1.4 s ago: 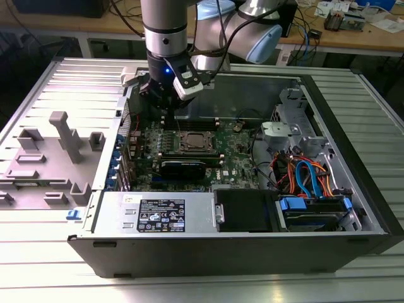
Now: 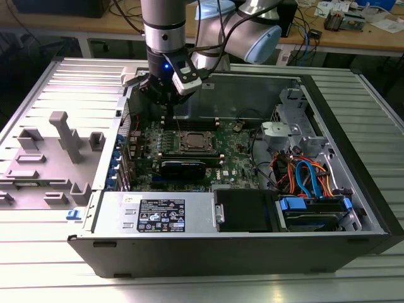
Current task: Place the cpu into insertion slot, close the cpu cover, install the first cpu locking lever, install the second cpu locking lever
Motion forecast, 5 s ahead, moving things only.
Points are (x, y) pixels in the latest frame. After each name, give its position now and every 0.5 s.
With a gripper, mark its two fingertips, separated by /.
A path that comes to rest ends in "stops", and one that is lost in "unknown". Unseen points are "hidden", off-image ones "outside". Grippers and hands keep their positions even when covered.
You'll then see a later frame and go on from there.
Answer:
metal cpu locking lever: (178, 123) (179, 123) (179, 123) (180, 122) (182, 123) (189, 124) stops
gripper: (170, 115)/(170, 115) (171, 115)/(171, 115) (174, 115)/(173, 115) (176, 115)/(175, 115) (178, 115)/(178, 115) (179, 115)/(179, 115) (181, 115)/(181, 115) (181, 115)/(181, 115) (181, 115)/(181, 115) (182, 116)/(182, 116) (185, 116)/(184, 116)

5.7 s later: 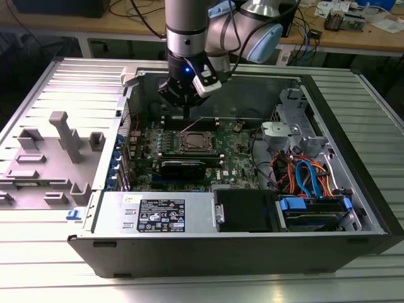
gripper: (186, 117)/(186, 117) (188, 118)/(188, 118) (189, 119)/(189, 119) (189, 120)/(189, 120) (189, 121)/(189, 121) (189, 121)/(189, 121) (190, 121)/(189, 121) (190, 122)/(189, 122) (190, 123)/(189, 123) (190, 123)/(190, 123) (194, 124)/(193, 124)

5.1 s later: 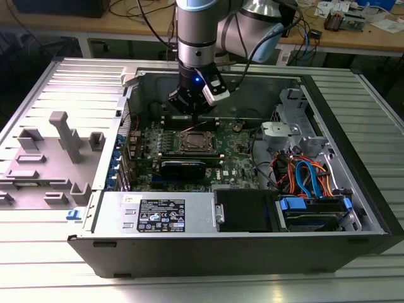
gripper: (194, 124)/(194, 124) (195, 125)/(195, 125) (197, 125)/(197, 125) (199, 126)/(199, 126) (199, 127)/(199, 127) stops

